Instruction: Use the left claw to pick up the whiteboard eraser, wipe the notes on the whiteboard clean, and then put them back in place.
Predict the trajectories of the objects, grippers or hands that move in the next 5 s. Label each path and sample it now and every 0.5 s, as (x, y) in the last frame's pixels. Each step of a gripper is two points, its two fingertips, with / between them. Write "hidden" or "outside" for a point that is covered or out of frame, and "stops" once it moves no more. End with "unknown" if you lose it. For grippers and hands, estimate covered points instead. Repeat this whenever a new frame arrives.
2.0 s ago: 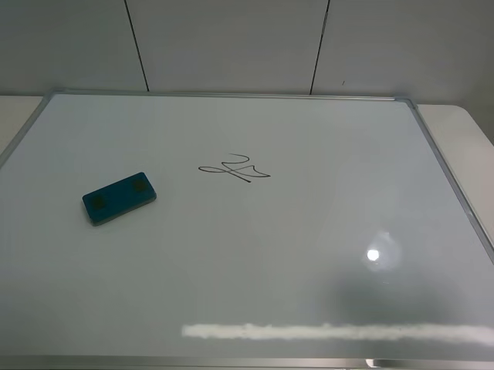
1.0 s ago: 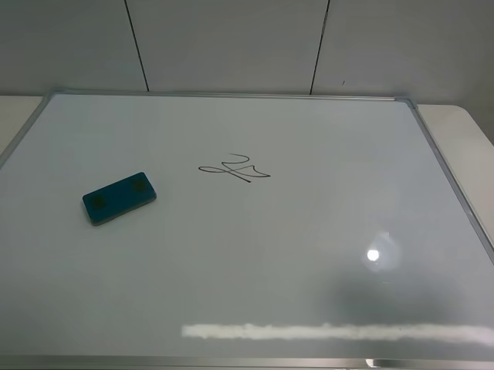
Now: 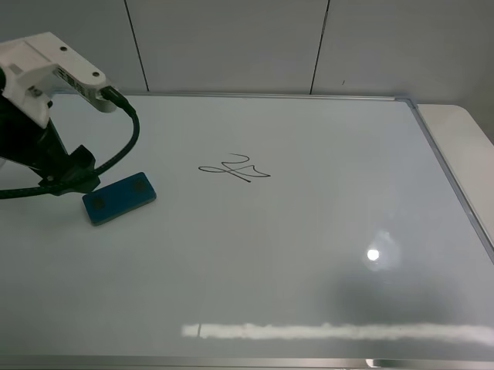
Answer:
black robot gripper: (69, 160)/(96, 185) (84, 165)/(111, 190) (99, 171)/(126, 195) (106, 174)/(133, 198) (109, 175)/(137, 200) (110, 178)/(139, 204) (111, 181)/(139, 209) (111, 184)/(139, 212) (111, 188)/(137, 214) (110, 193)/(129, 212) (105, 188)/(125, 207)

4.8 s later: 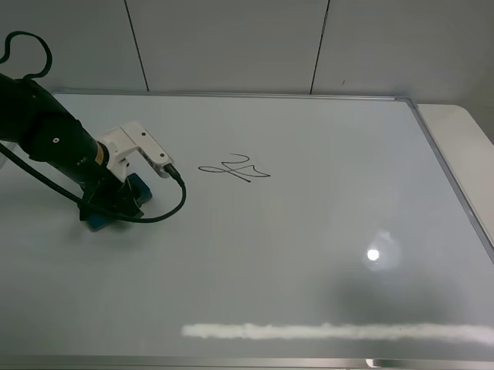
blue whiteboard eraser: (116, 202) (107, 186) (141, 162) (166, 158) (189, 168) (224, 183) (268, 206) (236, 174) (202, 149) (231, 163) (271, 189)
black robot gripper: (109, 193)/(128, 212) (99, 176)/(120, 195) (130, 156)/(156, 168) (154, 153)/(182, 162) (177, 163)/(204, 173) (213, 177)/(240, 188) (255, 199)/(284, 212) (223, 168)/(251, 178) (191, 144)/(217, 152) (218, 158)/(245, 167) (256, 184)/(285, 195)

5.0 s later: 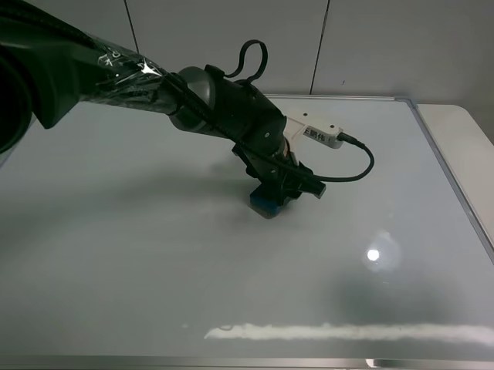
blue whiteboard eraser: (274, 191) (232, 164) (195, 156) (145, 151) (84, 162) (58, 187) (61, 207) (64, 211) stops
black robot gripper: (259, 186)/(289, 197) (219, 159)/(247, 168) (181, 151)/(211, 158) (131, 147)/(164, 157) (69, 156)/(107, 163) (41, 181)/(80, 185) (45, 200)/(82, 205) (47, 204)/(85, 210) (40, 203)/(91, 210) (35, 202)/(95, 211) (29, 194)/(90, 203)

